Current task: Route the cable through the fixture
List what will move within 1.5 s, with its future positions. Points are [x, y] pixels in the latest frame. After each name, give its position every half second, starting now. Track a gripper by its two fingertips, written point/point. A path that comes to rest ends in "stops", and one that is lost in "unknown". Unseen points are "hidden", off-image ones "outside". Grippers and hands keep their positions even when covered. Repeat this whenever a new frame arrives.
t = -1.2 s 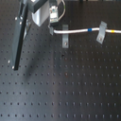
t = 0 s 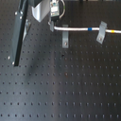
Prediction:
white cable with colored bands: [85, 29] [84, 33] [83, 34] [83, 34]
robot gripper: [52, 31]/[52, 28] [53, 30]/[53, 26] [54, 27]/[53, 23] [54, 23]/[54, 19]

